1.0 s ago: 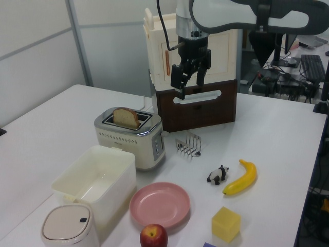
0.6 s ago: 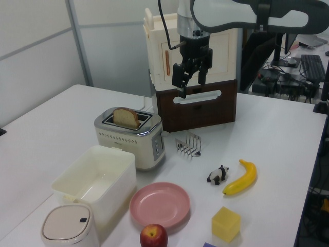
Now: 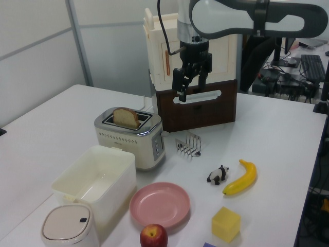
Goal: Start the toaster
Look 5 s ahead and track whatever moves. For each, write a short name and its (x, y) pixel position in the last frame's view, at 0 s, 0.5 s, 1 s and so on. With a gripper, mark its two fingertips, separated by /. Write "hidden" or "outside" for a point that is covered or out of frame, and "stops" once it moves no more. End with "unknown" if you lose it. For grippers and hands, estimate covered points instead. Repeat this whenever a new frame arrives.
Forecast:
slice of bread: (126, 120) (126, 120) (126, 120) (126, 120) (126, 120) (126, 120) (126, 120) (126, 122) (127, 127) stops
toaster lever: (165, 134) (165, 134) (165, 134) (165, 134) (165, 134) (165, 134) (165, 135) (165, 137) (166, 142) (166, 145) (166, 142)
gripper: (201, 88)/(183, 100) (198, 89)/(180, 99) (184, 99)/(182, 101) (173, 114)/(173, 114) (170, 125)/(169, 125) (170, 130)/(170, 131) (169, 132)/(169, 132) (169, 133)/(169, 134) (169, 138)/(169, 138) (169, 142)/(169, 142) (169, 141)/(169, 141)

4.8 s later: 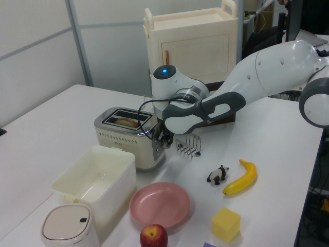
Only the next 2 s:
slice of bread: (127, 130) (126, 124) (126, 120) stops
toaster lever: (166, 146) (165, 139) (165, 134) stops
gripper: (169, 142)/(169, 142) (166, 130)/(165, 130) (173, 107)/(173, 108) (190, 89)/(180, 97) (195, 86)/(177, 98)

